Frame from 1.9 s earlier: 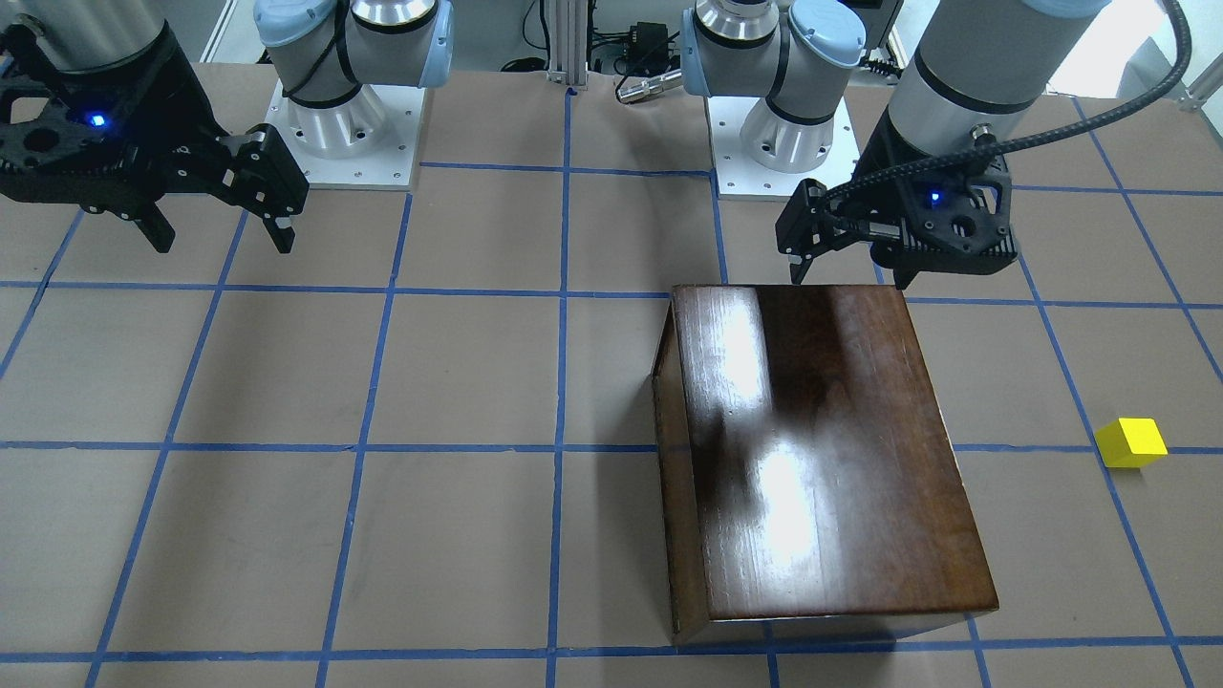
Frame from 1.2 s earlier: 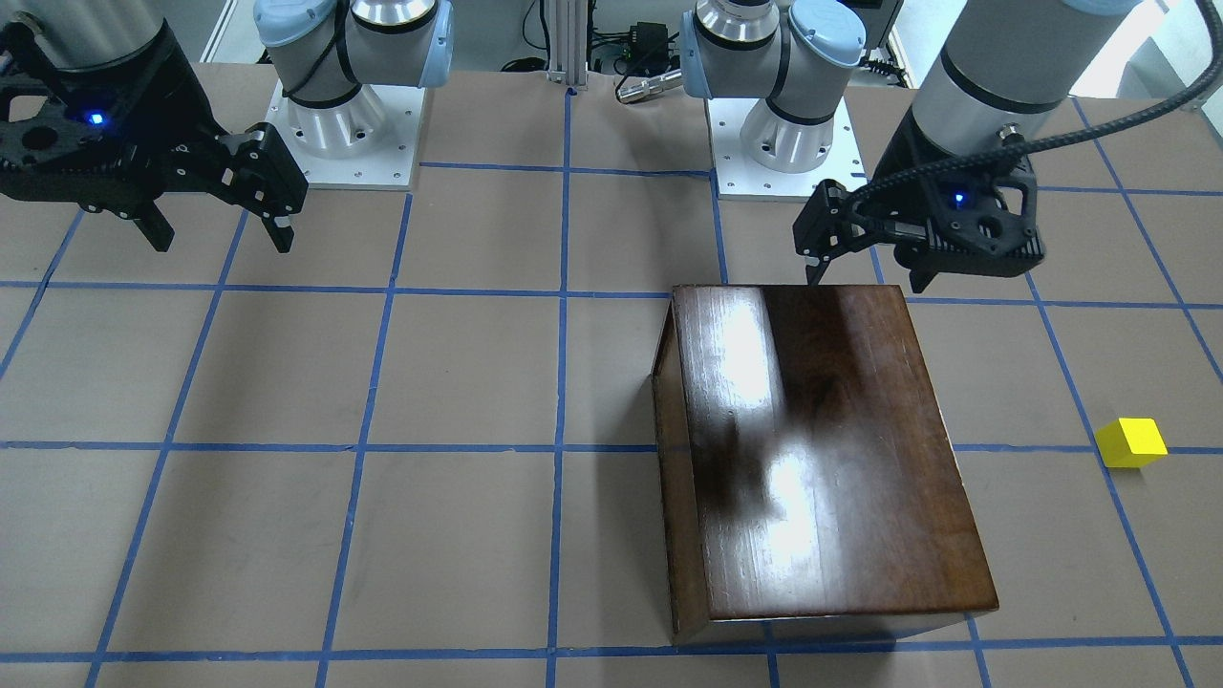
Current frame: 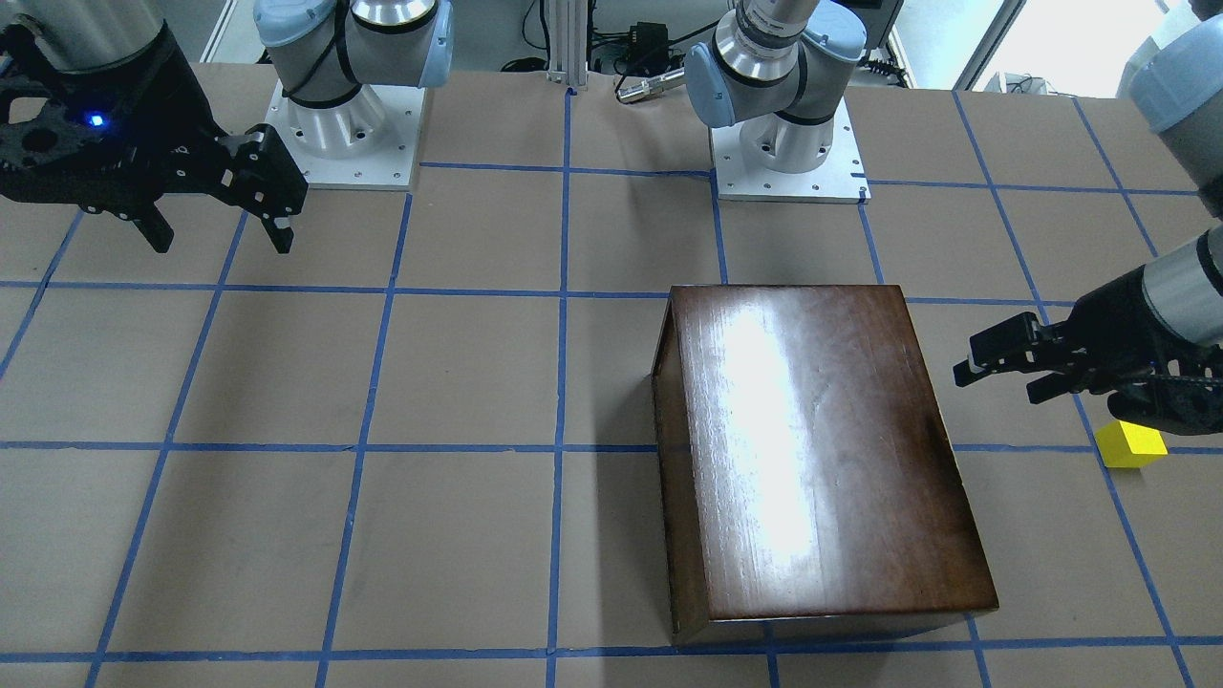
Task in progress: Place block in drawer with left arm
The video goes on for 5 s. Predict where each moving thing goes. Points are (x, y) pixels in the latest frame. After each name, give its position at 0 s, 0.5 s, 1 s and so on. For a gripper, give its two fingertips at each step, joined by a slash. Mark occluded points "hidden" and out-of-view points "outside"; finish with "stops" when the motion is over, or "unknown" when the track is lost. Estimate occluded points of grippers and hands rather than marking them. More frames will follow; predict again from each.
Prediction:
robot's left gripper: (1023, 395)/(955, 379) (1029, 420)/(966, 403) (1016, 433)/(955, 422) (1003, 438)/(945, 432) (996, 441)/(939, 437) (992, 447)/(934, 442) (985, 447)/(928, 442) (980, 451)/(923, 444) (985, 455)/(928, 448) (991, 457)/(933, 449) (1003, 455)/(943, 447)

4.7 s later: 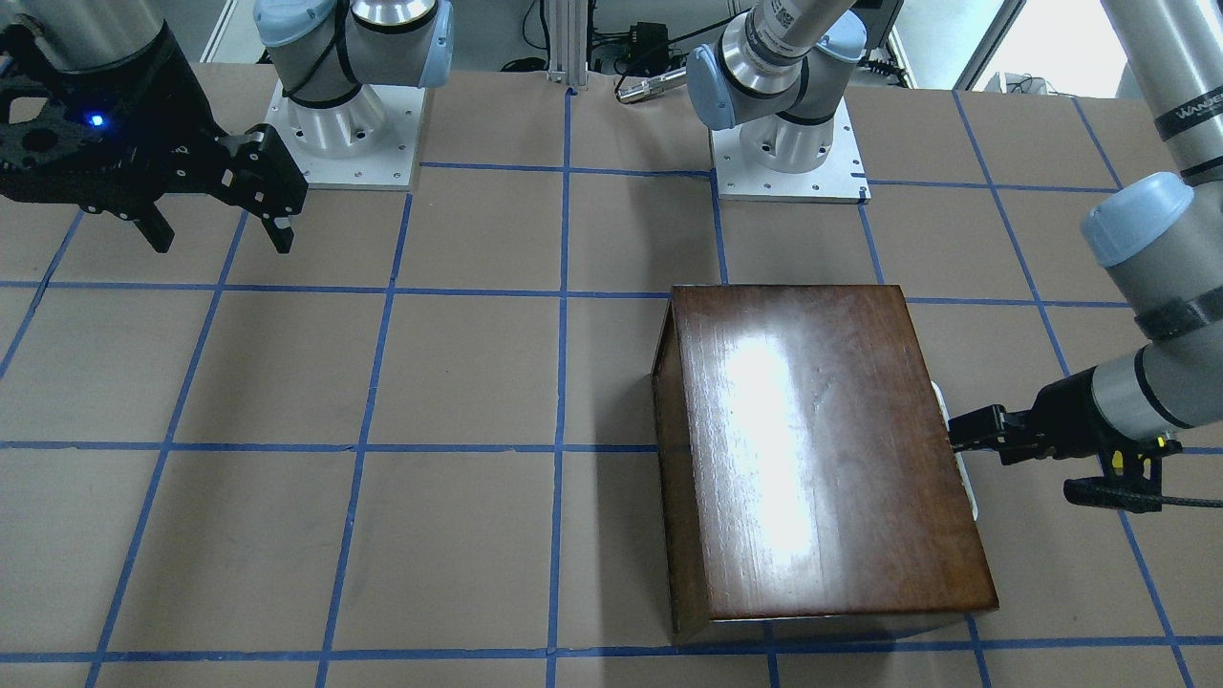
wooden drawer: (833, 453) (851, 453) (869, 453) (887, 453) (904, 453) (918, 453) (928, 453) (934, 453) stops
robot's left gripper: (995, 456)/(936, 448) (1008, 454)/(948, 447) (1027, 450)/(968, 444) (1042, 448)/(984, 442) (1056, 444)/(999, 439) (1069, 445)/(1013, 441) (1080, 444)/(1024, 440) (1089, 442)/(1032, 437) (1100, 441)/(1043, 437) (1156, 421)/(1094, 415) (1220, 410)/(1149, 388)

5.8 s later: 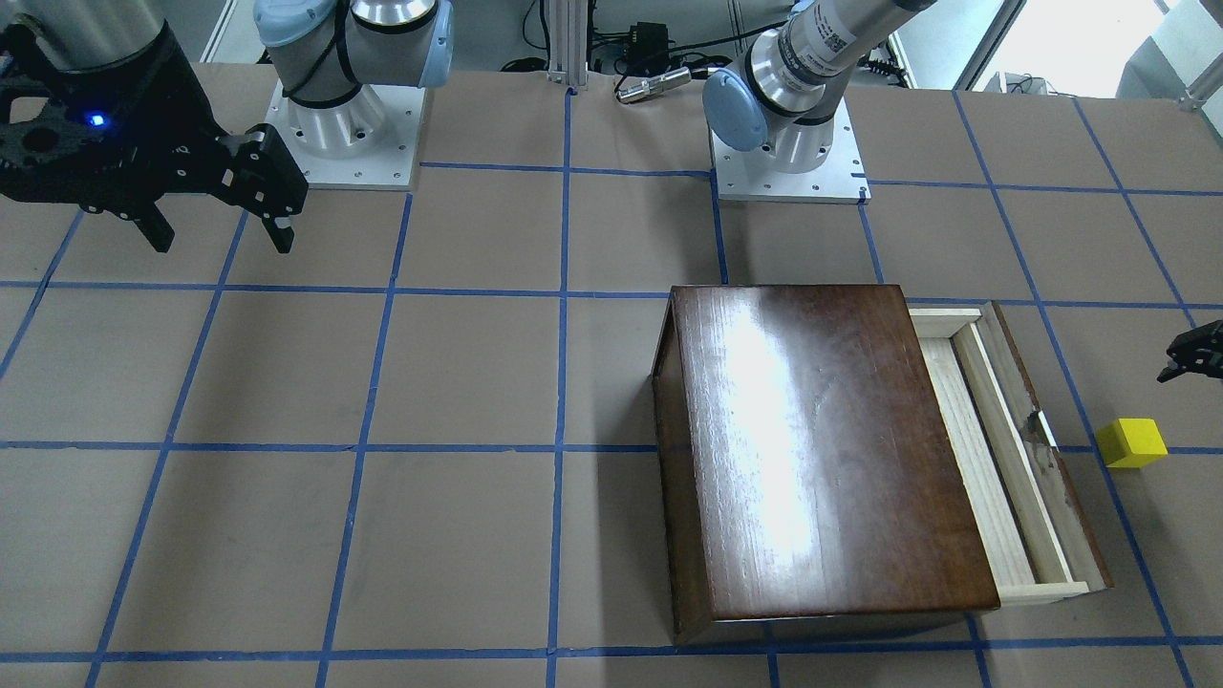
robot's left gripper: outside/(1163, 379) (1191, 445)/(1144, 384) (1170, 455)/(1135, 394) (1166, 462)/(1135, 401) (1154, 469)/(1125, 408) (1139, 467)/(1113, 407) (1138, 470)/(1112, 410) (1134, 471)/(1111, 415) (1130, 466)/(1112, 421) (1130, 461)/(1115, 426) (1154, 454)/(1138, 419)

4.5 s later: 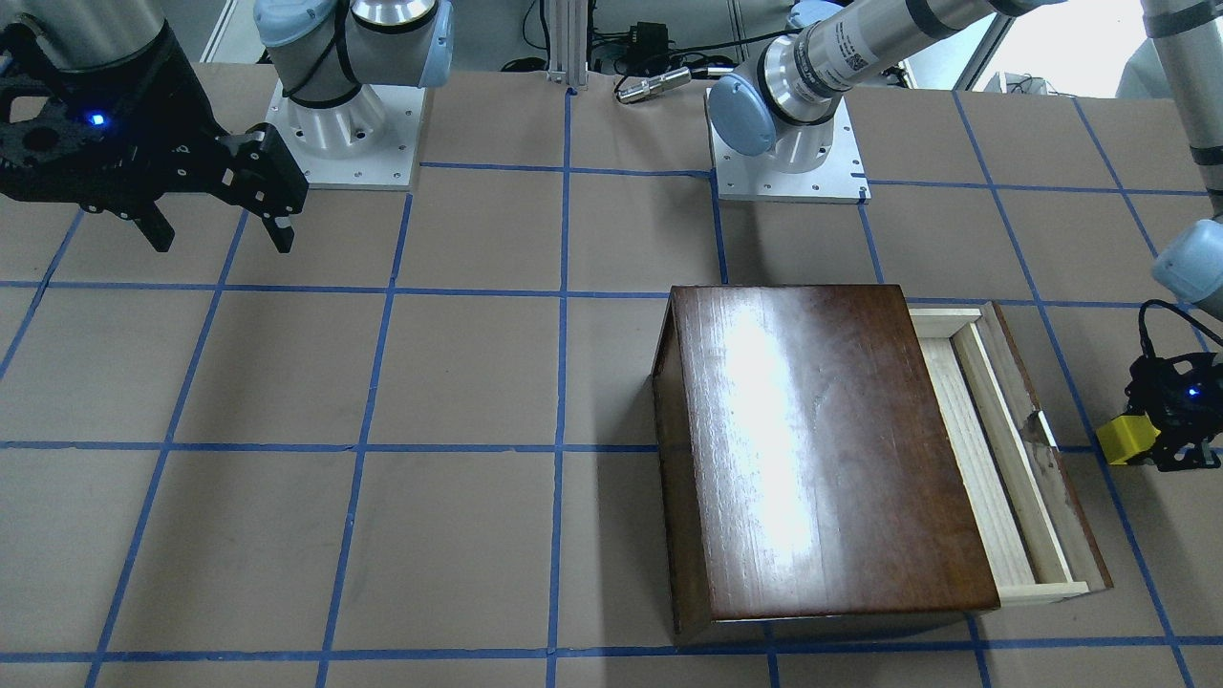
yellow block: (1127, 440) (1143, 425) (1159, 410) (1156, 402) (1092, 412) (1028, 421) (992, 428) (984, 431) (977, 434) stops
robot's left gripper: (1130, 461)/(1116, 426) (1158, 453)/(1141, 418) (1195, 445)/(1174, 406) (1164, 425)/(1142, 381) (1048, 434)/(1031, 388) (1004, 450)/(991, 404) (997, 454)/(984, 408) (991, 457)/(974, 409) (1001, 465)/(974, 395) (1033, 439)/(987, 361) (1004, 389)/(939, 318)

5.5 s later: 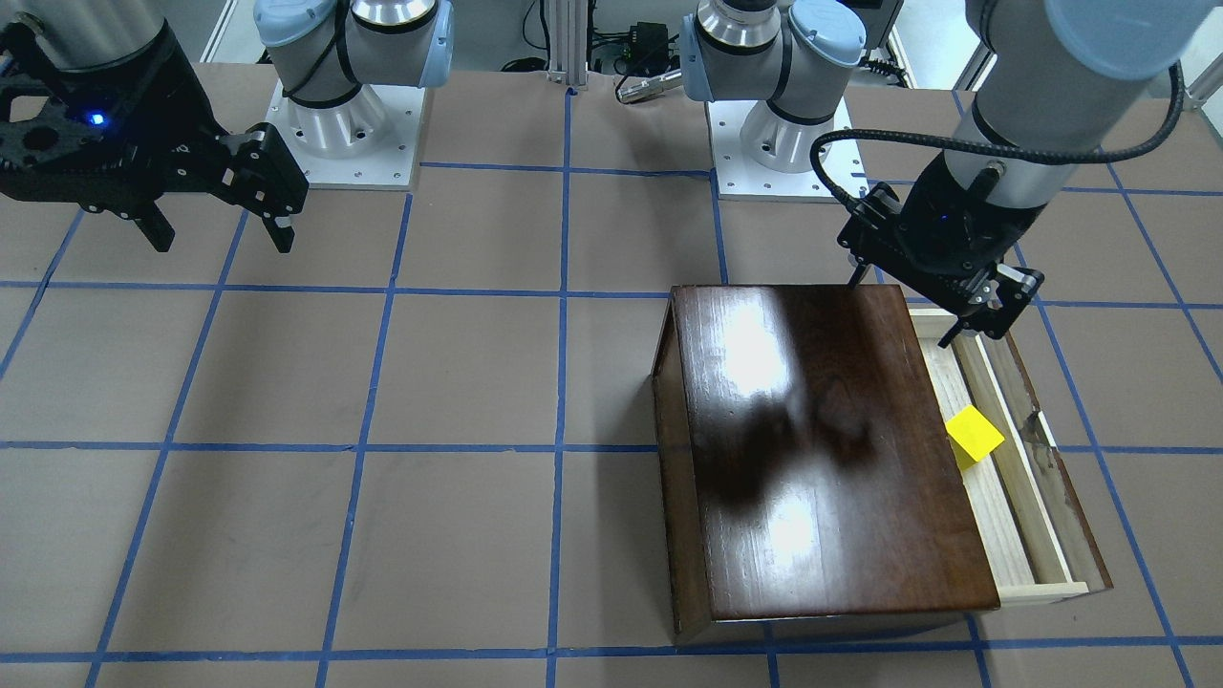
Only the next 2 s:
robot's left gripper: (938, 341)/(857, 288) (895, 309)/(800, 286) (880, 286)/(784, 283) (895, 279)/(798, 280) (895, 280)/(798, 282)

